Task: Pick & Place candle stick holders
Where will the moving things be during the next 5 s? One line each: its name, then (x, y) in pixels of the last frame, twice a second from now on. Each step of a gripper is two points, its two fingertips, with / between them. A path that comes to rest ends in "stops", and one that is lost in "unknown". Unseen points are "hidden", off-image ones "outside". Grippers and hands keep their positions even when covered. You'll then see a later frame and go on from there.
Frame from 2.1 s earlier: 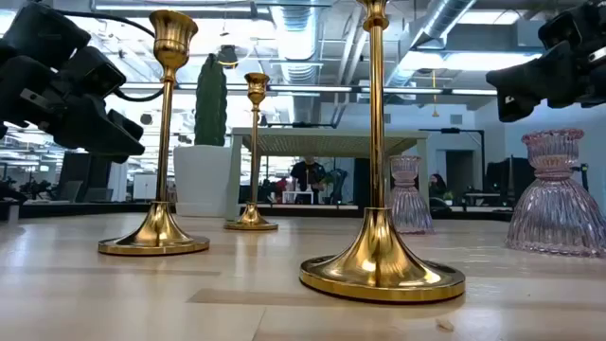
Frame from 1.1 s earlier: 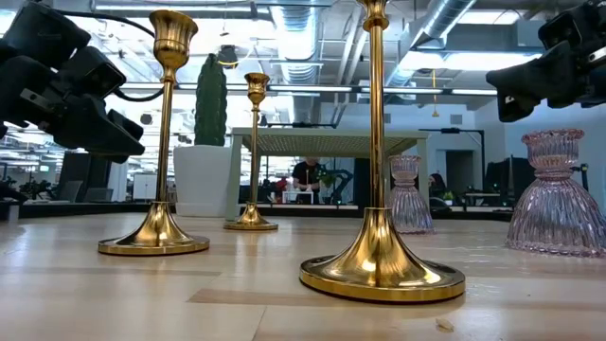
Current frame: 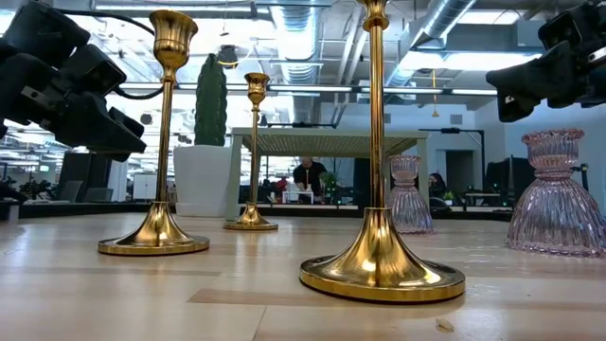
robot's left gripper: (140, 147)/(139, 146) (148, 131)/(148, 131) (172, 114)/(172, 114) (210, 135)/(210, 135) (222, 140)/(221, 139) (229, 134)/(223, 129) (258, 150)/(255, 148) (266, 168)/(266, 168) (259, 166)/(260, 166) (255, 165)/(258, 166) (264, 162)/(267, 161)

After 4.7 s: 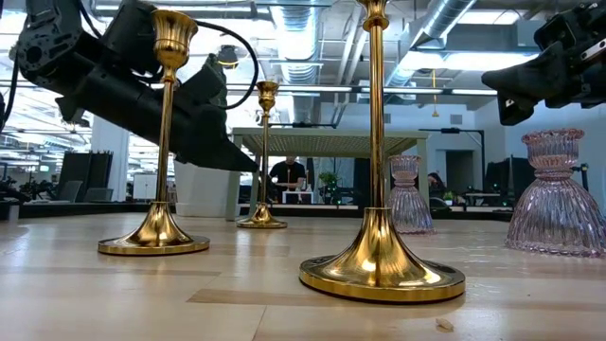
gold candlestick holder: (263, 155) (263, 155) (265, 155) (266, 145) (268, 135) (276, 80) (272, 76) (273, 91) (275, 98) stops
robot's left gripper: (256, 165)/(259, 166) (266, 158)/(269, 157) (277, 144)/(280, 142) (278, 144)/(279, 143) (279, 130)/(279, 129) (283, 68)/(284, 67) (283, 59)/(283, 59) (278, 85)/(279, 85) (280, 92)/(281, 91) (281, 97)/(283, 97) (281, 101)/(287, 100)

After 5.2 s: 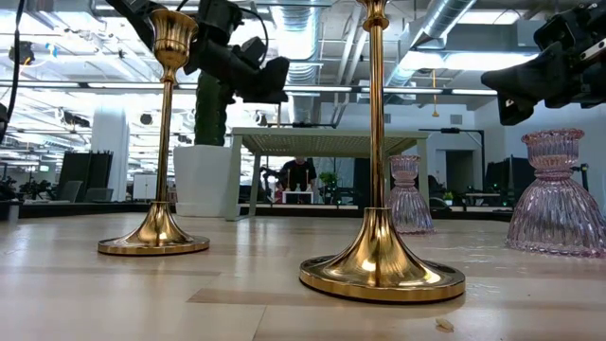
robot's left gripper: (282, 100)/(289, 99) (279, 76)/(287, 72) (269, 24)/(268, 18) (193, 14)/(189, 12) (144, 52)/(144, 51) (124, 51)/(124, 51) (16, 26)/(15, 26) (2, 20)/(1, 19) outside (33, 11)/(32, 10) outside

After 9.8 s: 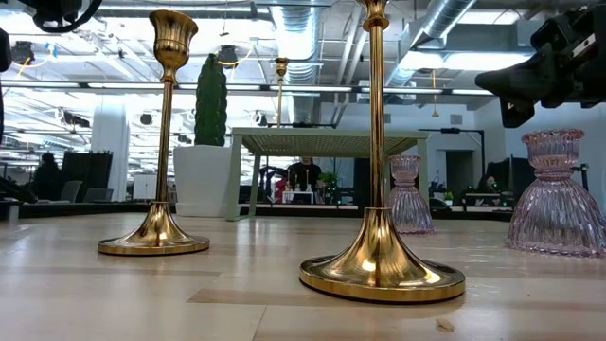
black candlestick holder: hidden hidden (116, 106) (170, 102) (251, 62) (274, 53) (280, 53) (281, 52) (283, 51) stops
robot's left gripper: outside outside (56, 22)/(55, 21) (139, 58)/(139, 58) outside outside outside outside outside stops
robot's right gripper: (476, 83)/(476, 83) (476, 83)/(476, 83) (476, 83)/(476, 83) (476, 83)/(476, 83) (471, 72)/(471, 72) (425, 55)/(425, 55) (338, 27)/(338, 27) (299, 19)/(299, 20) (281, 37)/(284, 45) (271, 41)/(272, 42) (271, 41)/(271, 41)

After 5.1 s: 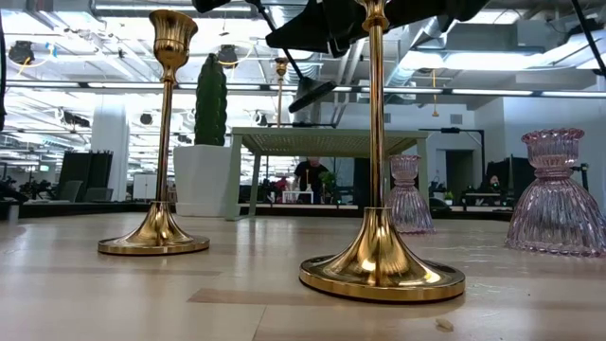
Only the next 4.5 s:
black candlestick holder: (285, 49) (306, 40) (330, 42) (341, 47) (337, 60) (330, 80) (323, 100) (321, 107) stops
robot's right gripper: (271, 41)/(271, 41) (287, 25)/(287, 25) (322, 23)/(322, 23) (331, 42)/(331, 42) (319, 77)/(319, 77) (309, 102)/(309, 102) (313, 109)/(313, 109) (310, 113)/(314, 115) (315, 100)/(320, 102) (313, 109)/(327, 113)

